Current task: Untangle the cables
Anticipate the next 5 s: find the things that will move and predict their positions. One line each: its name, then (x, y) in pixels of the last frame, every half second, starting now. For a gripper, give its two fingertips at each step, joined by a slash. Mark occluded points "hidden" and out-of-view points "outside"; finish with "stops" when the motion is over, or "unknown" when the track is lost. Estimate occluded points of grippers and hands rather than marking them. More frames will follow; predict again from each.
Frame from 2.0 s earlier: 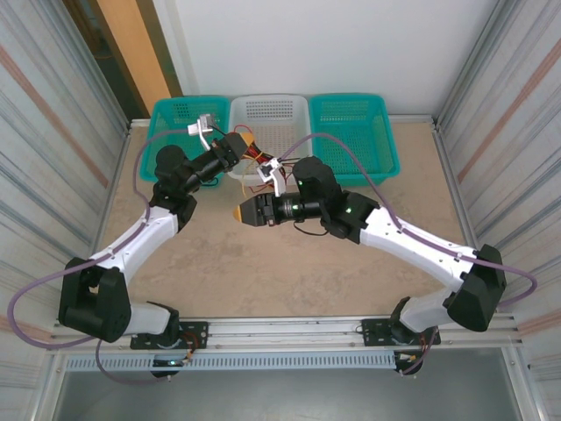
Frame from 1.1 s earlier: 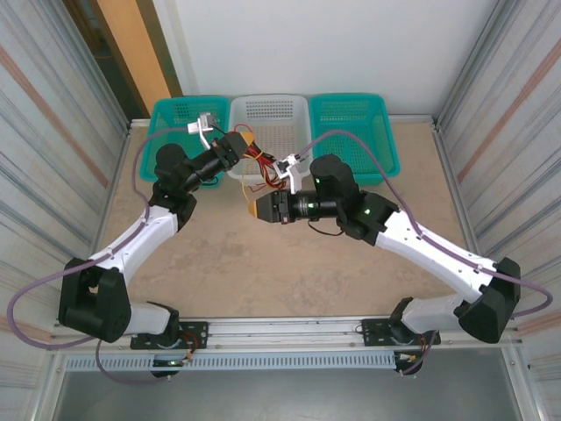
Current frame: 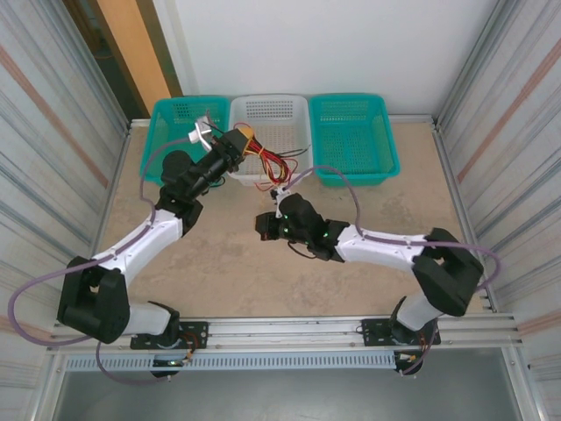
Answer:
yellow cable: (267, 175) (294, 183) (337, 182) (351, 175) (334, 179) (323, 176) (317, 180) (315, 182) (311, 179) (300, 182) (296, 182)
yellow cable: (268, 161) (250, 175) (238, 189) (261, 229) (277, 249) (285, 249) stops
red and black cable bundle: (271, 160) (250, 173) (241, 187) (261, 226) (278, 246) (287, 246) stops
red cable: (270, 162) (250, 175) (242, 188) (262, 228) (279, 248) (288, 247) stops
robot's left gripper: (251, 133)/(251, 131) (225, 157)/(225, 154) (214, 179)/(214, 176) (239, 207)/(240, 205) (275, 229)/(284, 222) (257, 205)/(274, 205) (267, 181)/(281, 191) (279, 190)/(291, 200) (257, 179)/(270, 185) (259, 179)/(266, 181) (264, 191)/(265, 191)
robot's right gripper: (256, 221)/(256, 221) (325, 188)/(325, 188) (376, 181)/(376, 181) (406, 177)/(406, 177) (364, 181)/(364, 181) (369, 169)/(369, 169) (353, 175)/(353, 175) (349, 177)/(349, 177) (350, 174)/(350, 174) (336, 172)/(336, 172) (328, 170)/(328, 170)

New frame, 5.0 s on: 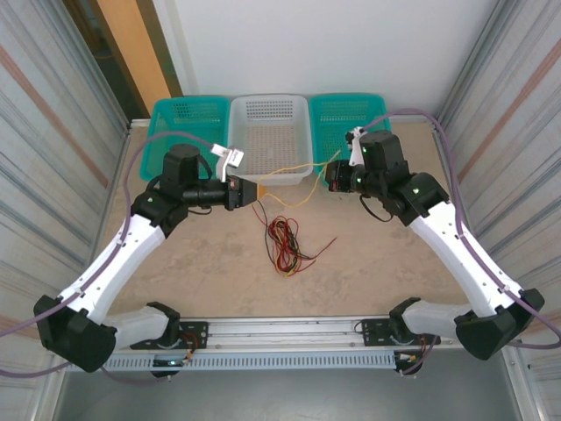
yellow cable: (296, 182) (242, 140) (189, 125) (198, 154) stops
robot's left gripper: (264, 191)/(265, 191) (232, 172)/(232, 172) (175, 148)/(177, 144) (180, 151)/(196, 138) (249, 209)/(261, 208) (249, 223)/(260, 222) (247, 224)/(257, 223) (255, 219)/(265, 217) (260, 222)/(268, 220) (248, 222)/(254, 220) (263, 217)/(270, 214)
robot's right gripper: (328, 170)/(328, 170) (369, 161)/(391, 169) (306, 199)/(327, 199) (297, 216)/(317, 216) (291, 232)/(308, 232) (286, 238)/(302, 238) (286, 236)/(287, 236) (293, 216)/(308, 213) (301, 226)/(306, 225) (290, 232)/(290, 232) (284, 220)/(284, 220)

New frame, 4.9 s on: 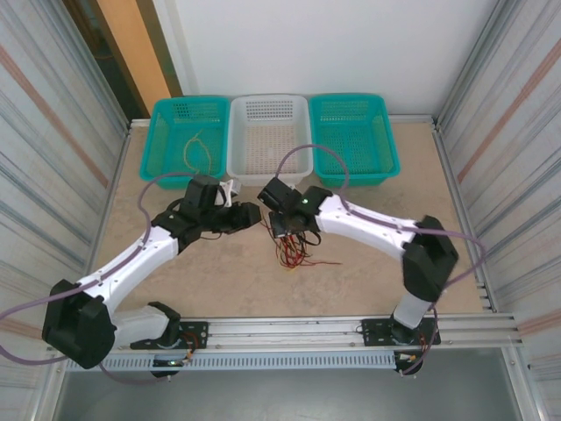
yellow cable: (291, 246) (291, 226) (294, 211) (300, 214) (304, 227) (308, 239) (308, 239) (307, 239) (296, 216) (283, 190) (289, 190)
red and black cable bundle: (294, 244) (295, 228) (301, 226) (310, 240) (310, 249) (309, 257) (309, 257) (309, 257) (301, 250) (291, 242) (292, 244)
red cable: (295, 246) (295, 231) (302, 229) (315, 243) (319, 251) (323, 259) (323, 259) (323, 259) (313, 249) (302, 239) (303, 242)
robot's left gripper: (256, 219)/(264, 217) (272, 206)/(280, 202) (276, 221)/(284, 216) (267, 228)/(271, 225) (263, 213)/(271, 208) (273, 220)/(281, 216) (300, 212)/(307, 209) (312, 217)/(312, 217) (307, 191)/(307, 191) (282, 171)/(282, 170) (284, 169)/(285, 169)
robot's right gripper: (285, 224)/(285, 224) (296, 204)/(296, 204) (296, 202)/(296, 202) (308, 209)/(308, 208) (314, 207)/(323, 207) (332, 222)/(341, 223) (324, 214)/(332, 214) (323, 213)/(332, 214) (316, 208)/(330, 210) (310, 218)/(326, 218) (282, 220)/(306, 218)

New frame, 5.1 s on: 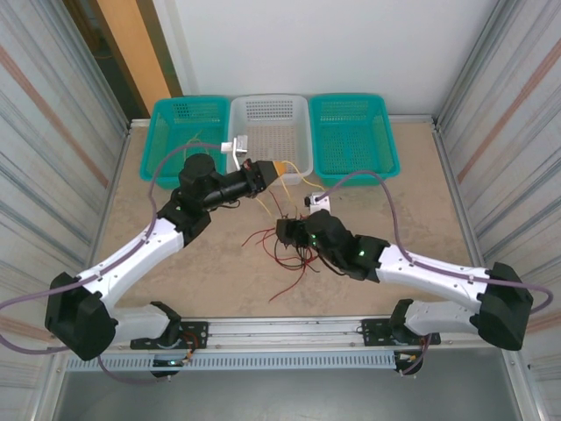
yellow cable: (290, 189) (301, 183) (284, 184) (268, 186) (257, 187) (256, 187) (258, 191) (272, 180) (285, 175) (297, 177) (279, 165)
red and black cable bundle: (292, 245) (297, 248) (302, 249) (307, 250) stops
red cable: (303, 242) (307, 245) (312, 246) (318, 247) (322, 248) (323, 246) (323, 246) (327, 240) (329, 238) stops
robot's left gripper: (285, 169)/(285, 169) (282, 162)/(282, 162) (255, 148)/(255, 148) (241, 148)/(241, 148) (243, 150)/(244, 150) (246, 152)/(247, 152) (247, 152)/(247, 152) (252, 171)/(263, 168) (277, 211)/(291, 220) (284, 218)/(285, 218) (284, 208)/(285, 208)
robot's right gripper: (282, 220)/(306, 218) (296, 219)/(312, 220) (319, 227)/(331, 230) (307, 214)/(325, 214) (267, 206)/(291, 197) (259, 197)/(281, 188) (266, 191)/(269, 190) (279, 183)/(280, 183) (293, 177)/(293, 177) (301, 170)/(301, 170) (304, 173)/(310, 176)

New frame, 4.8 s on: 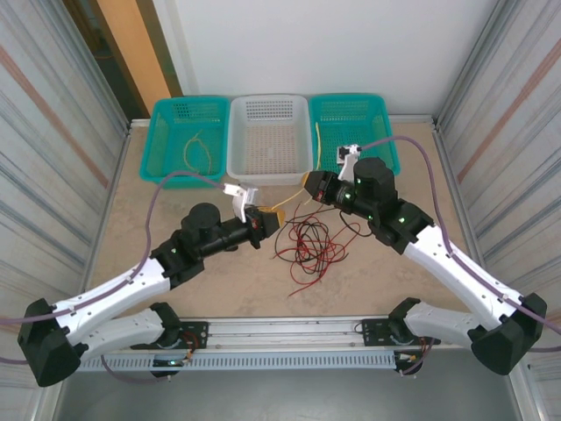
yellow cable: (302, 180) (252, 148) (211, 129) (197, 144) (194, 153) stops
red cable: (330, 237) (330, 237) (330, 237) (330, 237) (330, 237) (330, 237) (322, 241) (324, 241) (321, 237) (317, 230) (316, 196)
robot's left gripper: (283, 213)/(284, 213) (273, 199)/(274, 199) (215, 147)/(216, 147) (198, 155)/(209, 150) (219, 173)/(233, 170) (256, 238)/(267, 238) (261, 233)/(272, 232) (262, 233)/(273, 232) (263, 231)/(274, 230) (280, 228)/(292, 229) (293, 215)/(303, 217)
robot's right gripper: (305, 177)/(306, 177) (307, 170)/(320, 177) (328, 187)/(344, 191) (330, 197)/(347, 202) (330, 213)/(349, 218) (324, 242)/(338, 246) (288, 238)/(300, 238) (336, 225)/(350, 231) (334, 229)/(336, 230) (313, 208)/(313, 208) (310, 179)/(310, 179)

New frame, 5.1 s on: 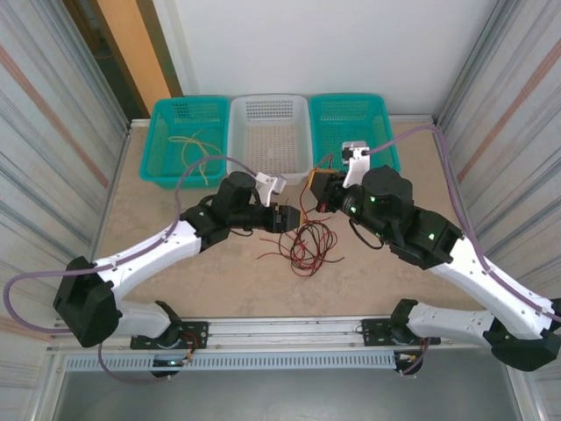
red and black cable bundle: (306, 246) (305, 245) (305, 245) (305, 245) (305, 245) (305, 245) (305, 245) (305, 245) (305, 245) (298, 241) (288, 233)
red cable: (316, 190) (317, 185) (309, 189) (297, 165) (284, 141) (272, 117) (274, 130) (277, 143) (279, 151) stops
robot's left gripper: (294, 217)/(304, 219) (271, 197)/(282, 201) (287, 201)/(294, 207) (296, 200)/(296, 201) (275, 177)/(275, 177) (261, 97)/(269, 93) (247, 189)/(262, 186) (229, 216)/(243, 214) (226, 218)/(239, 215) (232, 212)/(244, 209) (272, 212)/(280, 215)
robot's right gripper: (313, 173)/(313, 173) (315, 166)/(315, 166) (306, 174)/(306, 174) (301, 175)/(302, 175) (339, 190)/(357, 191) (336, 213)/(353, 215) (325, 217)/(343, 218) (298, 223)/(313, 224) (293, 245)/(305, 246) (287, 235)/(287, 235) (291, 187)/(291, 187)

